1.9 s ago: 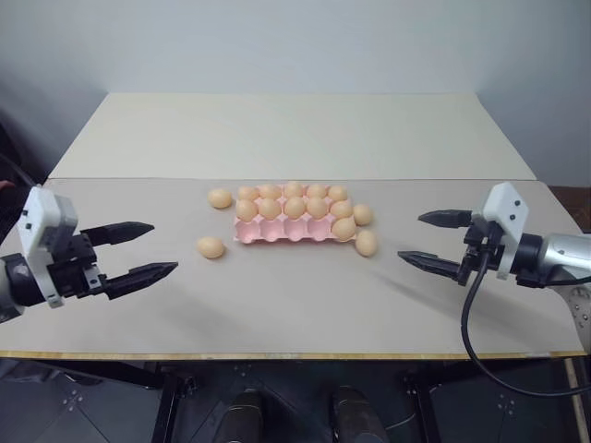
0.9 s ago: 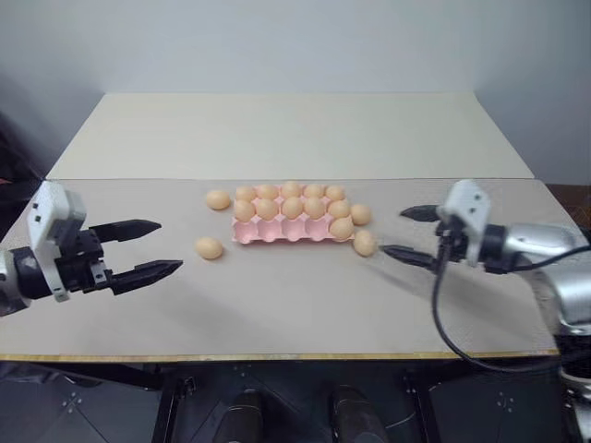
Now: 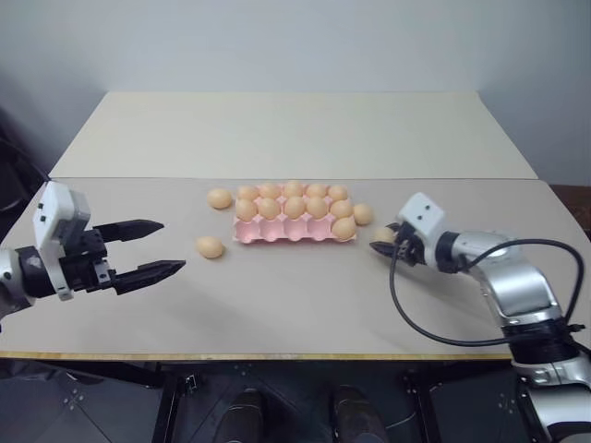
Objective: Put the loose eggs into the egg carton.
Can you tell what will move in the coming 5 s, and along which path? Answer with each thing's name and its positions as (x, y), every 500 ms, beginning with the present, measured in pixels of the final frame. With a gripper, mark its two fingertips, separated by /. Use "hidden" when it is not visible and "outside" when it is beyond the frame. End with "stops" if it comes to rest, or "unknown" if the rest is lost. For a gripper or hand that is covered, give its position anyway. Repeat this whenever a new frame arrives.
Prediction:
brown egg: (384, 238) (327, 214) (320, 220) (313, 225) stops
brown egg: (362, 214) hidden hidden (356, 212) (355, 212) (351, 212) (350, 205) (344, 200) (281, 200) (284, 215) (286, 227)
brown egg: (210, 247) (205, 248) (205, 248) (204, 248) (203, 248) (199, 250) (197, 250) (197, 250) (197, 250) stops
brown egg: (220, 198) (214, 199) (213, 199) (212, 199) (212, 199) (207, 200) (206, 200) (206, 200) (206, 200) stops
left gripper: (164, 225)/(186, 263) (170, 222)/(192, 258) (151, 221)/(172, 257) (132, 220)/(151, 255) (143, 220)/(162, 256) (148, 228)/(168, 264) (147, 228)/(168, 264) (148, 223)/(168, 260) (153, 220)/(172, 257) (149, 221)/(169, 257) (139, 223)/(161, 257)
right gripper: (384, 227)/(369, 244) (328, 200)/(313, 221) (373, 207)/(354, 234) (417, 213)/(394, 246) (401, 206)/(379, 239) (370, 204)/(351, 229) (359, 200)/(345, 217) (354, 194)/(340, 209) (296, 189)/(282, 210) (320, 183)/(303, 215) (367, 187)/(348, 226)

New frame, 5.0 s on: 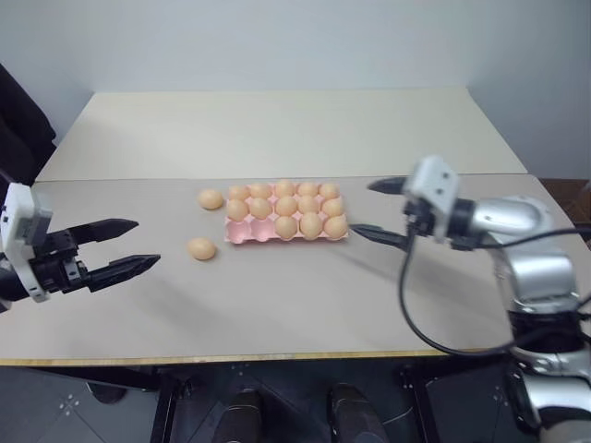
brown egg: (201, 248) (204, 248) (201, 248) (215, 238) (212, 263) (227, 284) (235, 297) (241, 296) (235, 295) (239, 257) (253, 220)
left gripper: (139, 223)/(161, 257) (154, 226)/(178, 257) (189, 231)/(213, 254) (200, 242)/(212, 252) (188, 242)/(206, 261) (213, 246)/(231, 272) (231, 258)/(247, 288) (241, 270)/(256, 301) (248, 277)/(260, 301) (255, 242)/(268, 259) (265, 203)/(281, 220)
right gripper: (367, 187)/(348, 226) (386, 207)/(369, 247) (390, 209)/(374, 251) (392, 210)/(376, 253) (393, 208)/(377, 250) (391, 208)/(374, 251) (390, 208)/(373, 251) (390, 206)/(372, 248) (388, 204)/(370, 246) (387, 201)/(367, 243) (386, 200)/(365, 241)

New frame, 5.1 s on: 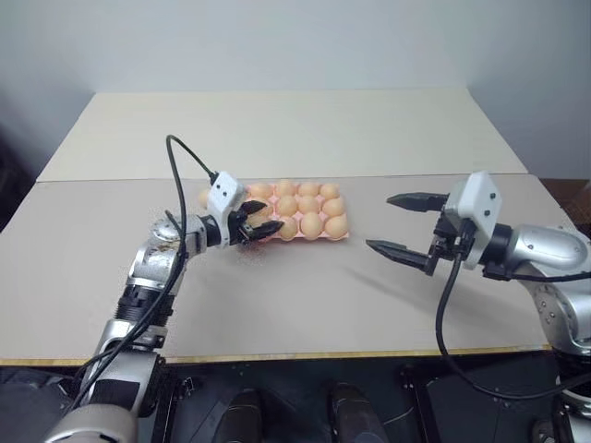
brown egg: (211, 199) (212, 199) (219, 197) (218, 197) (217, 197) (216, 196) (216, 196) (218, 196) (223, 202) (231, 214) (239, 227)
left gripper: (267, 205)/(284, 223) (211, 184)/(236, 211) (135, 219)/(161, 247) (163, 207)/(190, 225) (191, 195)/(218, 203) (206, 189)/(235, 191) (202, 190)/(235, 193) (204, 193)/(234, 197) (210, 197)/(237, 204) (220, 202)/(244, 217) (230, 207)/(251, 230)

